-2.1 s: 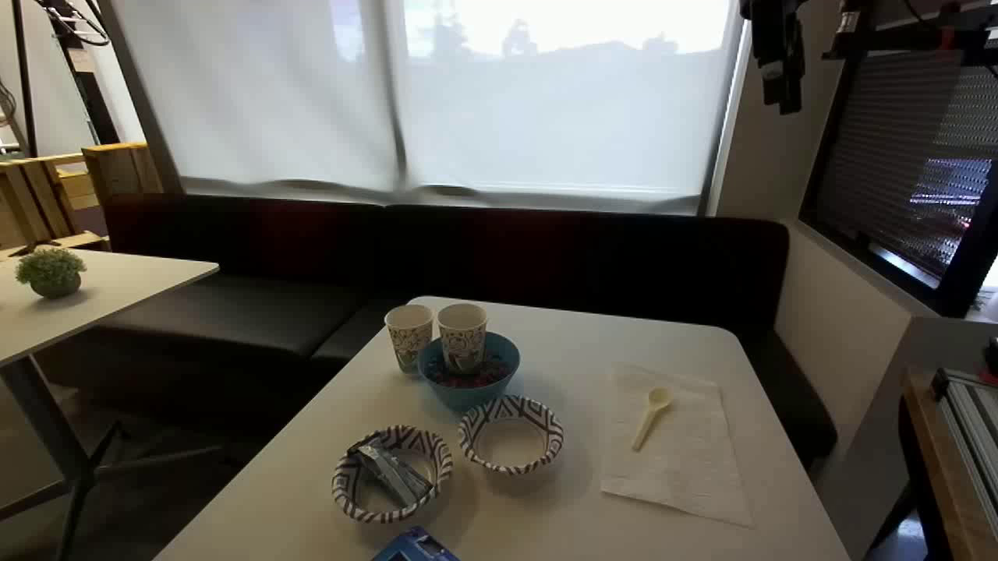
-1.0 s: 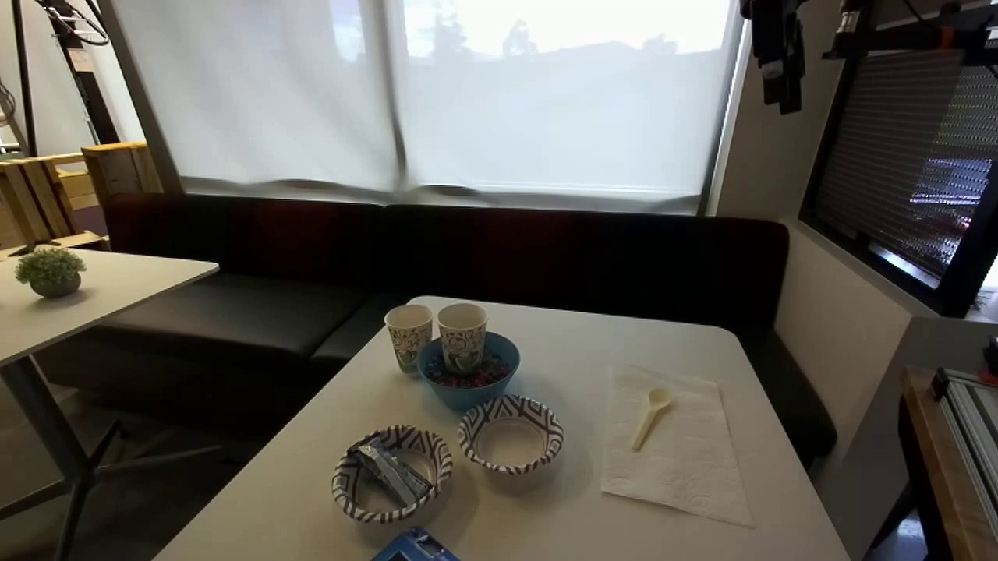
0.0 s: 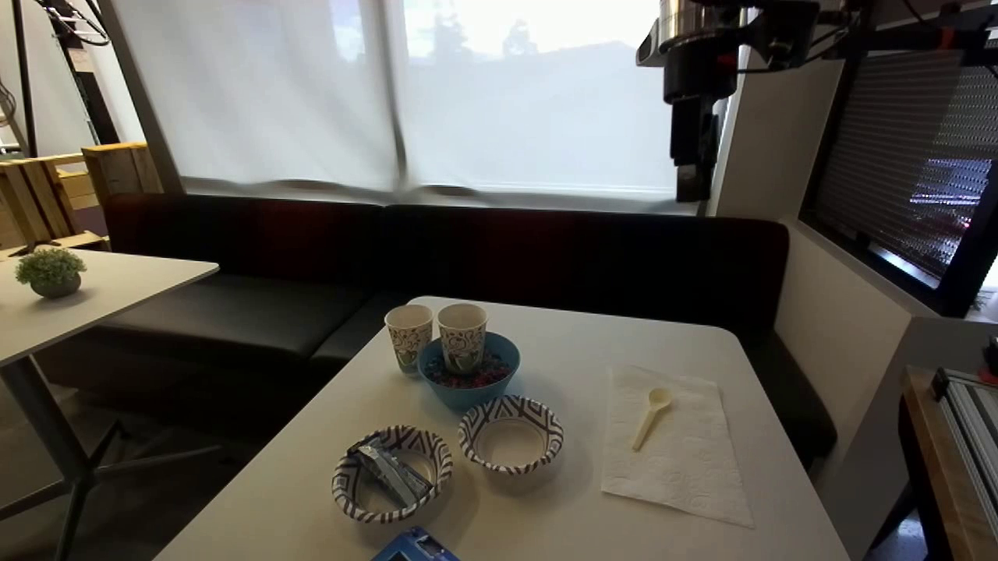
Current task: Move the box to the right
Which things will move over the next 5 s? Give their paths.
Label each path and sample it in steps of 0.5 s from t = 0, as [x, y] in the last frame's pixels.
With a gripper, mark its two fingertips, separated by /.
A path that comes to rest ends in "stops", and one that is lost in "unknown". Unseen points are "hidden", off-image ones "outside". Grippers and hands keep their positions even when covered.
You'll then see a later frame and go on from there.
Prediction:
gripper: [699, 201]/[688, 203] [614, 287]/[600, 291] [556, 376]/[536, 376] [505, 453]/[475, 461] [497, 464]/[466, 473] [498, 464]/[467, 474] [497, 511]/[471, 535] [482, 524]/[455, 547] [477, 543]/[456, 559] outside outside

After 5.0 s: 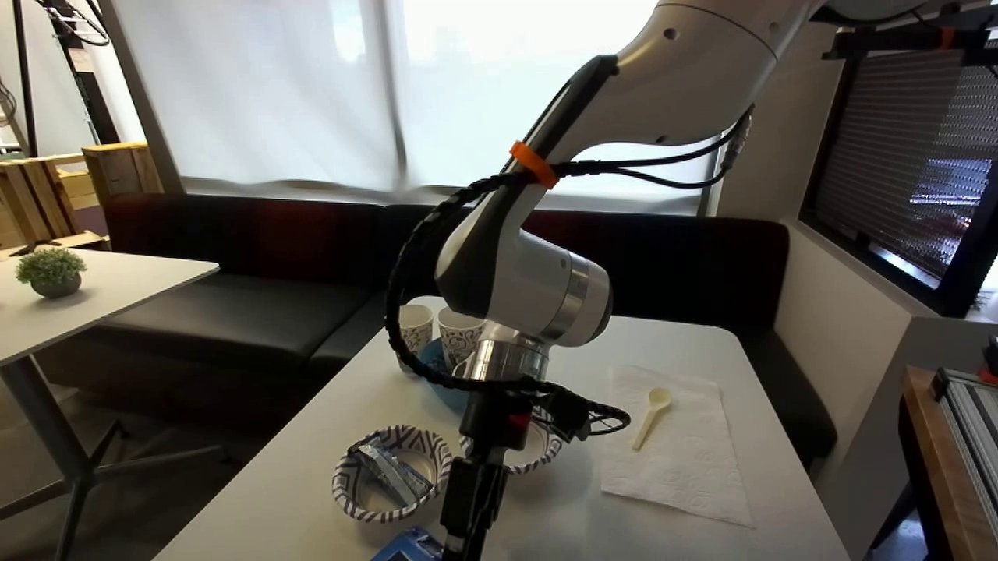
blue snack box: [416, 552] [416, 552] [414, 551] [412, 550] [412, 549] [425, 549] [472, 542] [527, 534] [580, 521] [614, 511] [622, 506]
gripper: outside outside outside [458, 558]/[458, 558] [459, 559]/[459, 559] outside [501, 524]/[501, 524] [553, 487]/[553, 487] [599, 455]/[599, 456] [607, 439]/[607, 439] [613, 443]/[613, 443]

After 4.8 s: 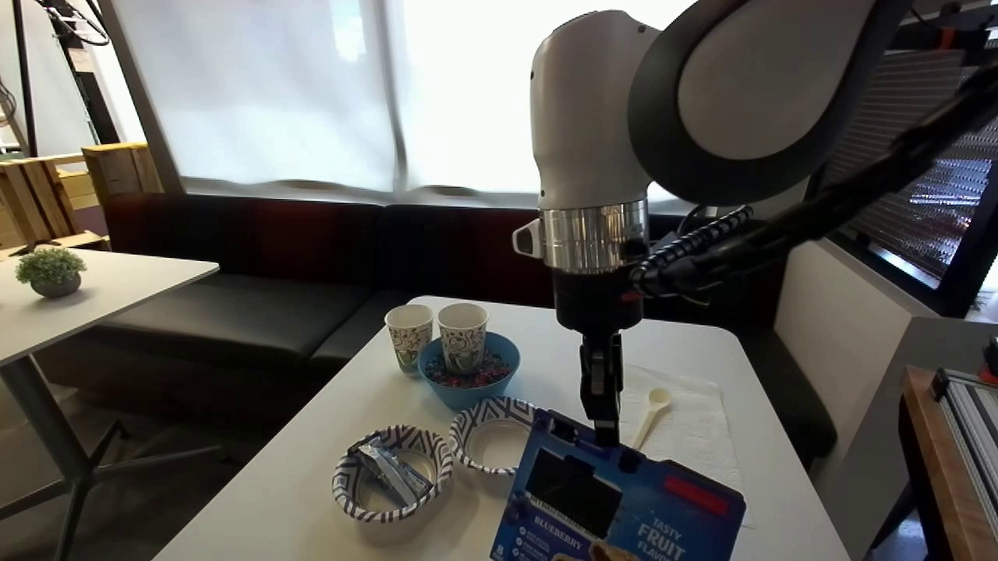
blue snack box: [614, 511] [633, 499] [649, 477] [647, 419] [652, 336] [665, 299] [654, 280] [642, 259] [621, 232] [574, 234] [530, 247]
gripper: [607, 439]/[607, 439] [628, 434]/[628, 435] [639, 404]/[639, 404] [646, 326]/[646, 327] [651, 252]/[651, 253] [664, 232]/[664, 232] [663, 232]/[663, 232] [643, 195]/[642, 194] [622, 176]/[622, 176] [575, 180]/[574, 180] [533, 194]/[532, 194]

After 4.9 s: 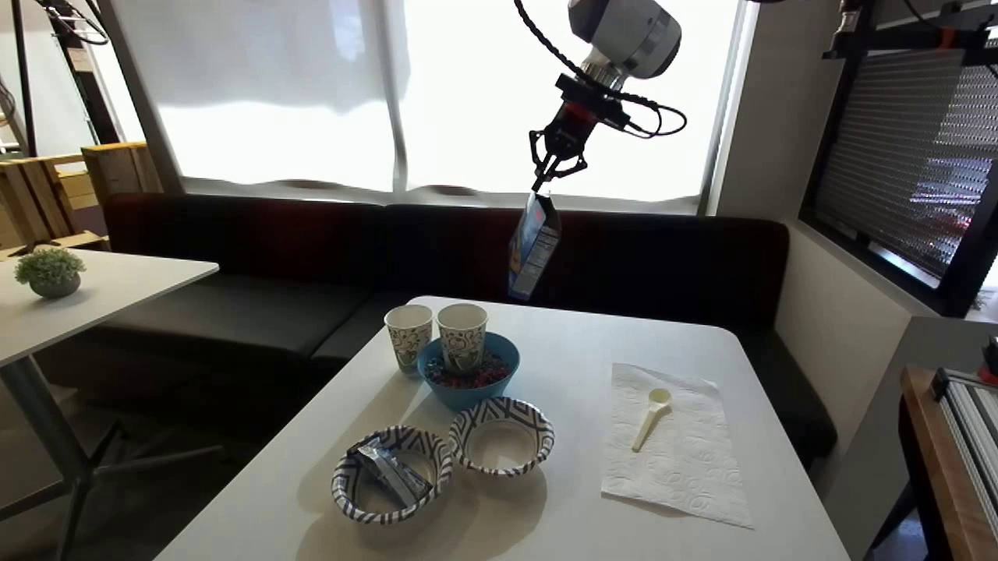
blue snack box: [533, 246] [506, 254] [513, 263] [507, 260] [497, 269] [487, 279] [479, 288] [477, 295] [476, 302] [487, 312] [503, 320]
gripper: [537, 193]/[537, 193] [510, 199]/[510, 199] [508, 221]/[507, 221] [505, 218]/[505, 218] [501, 228]/[501, 228] [483, 235]/[482, 234] [480, 249]/[480, 248] [492, 257]/[491, 257] [510, 274]/[510, 273] [525, 301]/[524, 301] [546, 310]/[545, 310]

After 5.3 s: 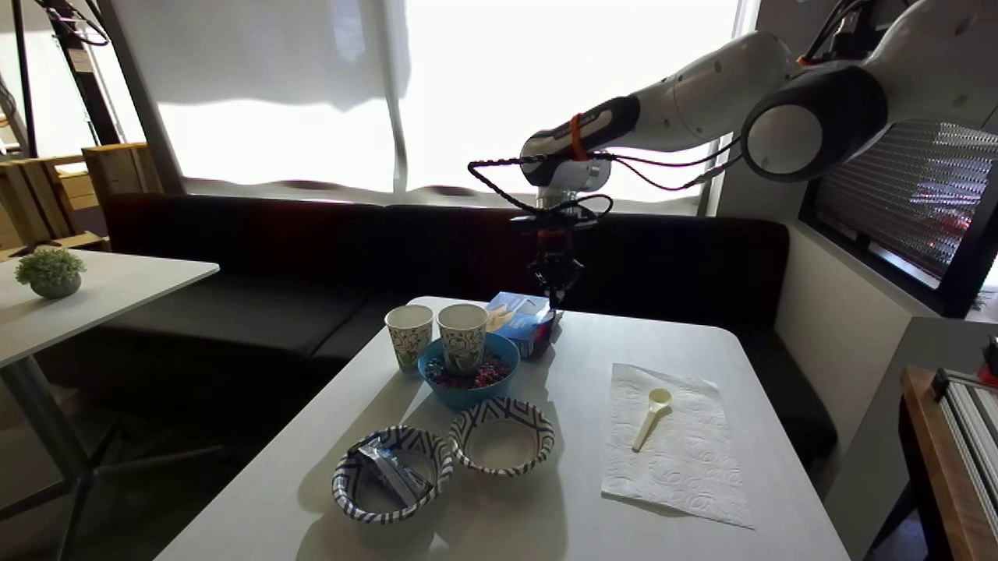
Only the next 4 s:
blue snack box: [515, 323] [523, 324] [534, 327] [542, 328] [542, 329] [534, 326] [519, 318] stops
gripper: [557, 309]/[557, 309] [562, 310]/[561, 310] [580, 314]/[579, 314] [590, 312]/[590, 313] [600, 321]/[600, 321] [574, 316]/[574, 316] [555, 315]/[555, 315] [559, 316]/[558, 316] [566, 301]/[545, 300]

